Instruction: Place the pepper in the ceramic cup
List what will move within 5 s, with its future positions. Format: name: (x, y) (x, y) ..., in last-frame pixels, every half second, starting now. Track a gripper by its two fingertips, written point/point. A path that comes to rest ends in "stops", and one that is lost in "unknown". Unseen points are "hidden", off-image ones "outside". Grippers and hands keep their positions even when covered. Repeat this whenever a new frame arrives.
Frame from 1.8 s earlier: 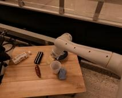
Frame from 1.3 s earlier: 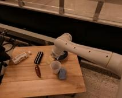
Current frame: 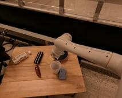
robot's right gripper: (48, 64)/(56, 54) (48, 64)/(56, 54) (47, 64)/(55, 55) (44, 66)/(52, 56) (43, 67)/(51, 56) (42, 68)/(49, 57) (40, 69)/(48, 59) (31, 68)/(41, 59) (31, 70)/(41, 61) (31, 70)/(40, 61) (31, 71)/(40, 63)

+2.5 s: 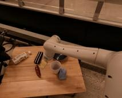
dark red pepper: (38, 72) (38, 71) (38, 71) (38, 70) (38, 70) (39, 70) (39, 69) (39, 69) (39, 69) stops
robot's right gripper: (42, 68)/(49, 57) (40, 69)/(48, 59) (31, 68)/(41, 59) (31, 70)/(41, 61) (31, 70)/(40, 61) (31, 71)/(40, 63) (33, 74)/(42, 67) (34, 74)/(41, 67) (35, 72)/(40, 68) (37, 70)/(38, 69) (37, 68)/(38, 67)

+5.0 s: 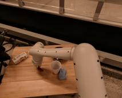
dark red pepper: (39, 68) (41, 67) (43, 66) (45, 66) (47, 65) (49, 64) (51, 64) (53, 63) (54, 62) (56, 61) (58, 61)
robot's right gripper: (37, 68)/(38, 67) (37, 65)/(38, 64) (43, 63)/(44, 62) (49, 60)/(50, 59) (49, 58)/(50, 57) (55, 55)/(57, 54) (55, 56)/(56, 55) (56, 57)/(57, 57) (56, 58)/(57, 57) stops

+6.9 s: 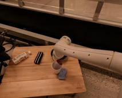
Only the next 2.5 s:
dark red pepper: (58, 61) (56, 66) (57, 65) stops
robot's right gripper: (56, 59)/(57, 58) (54, 63)/(54, 63) (51, 64)/(57, 61) (53, 63)/(57, 61) (53, 63)/(57, 61) (51, 64)/(58, 60)

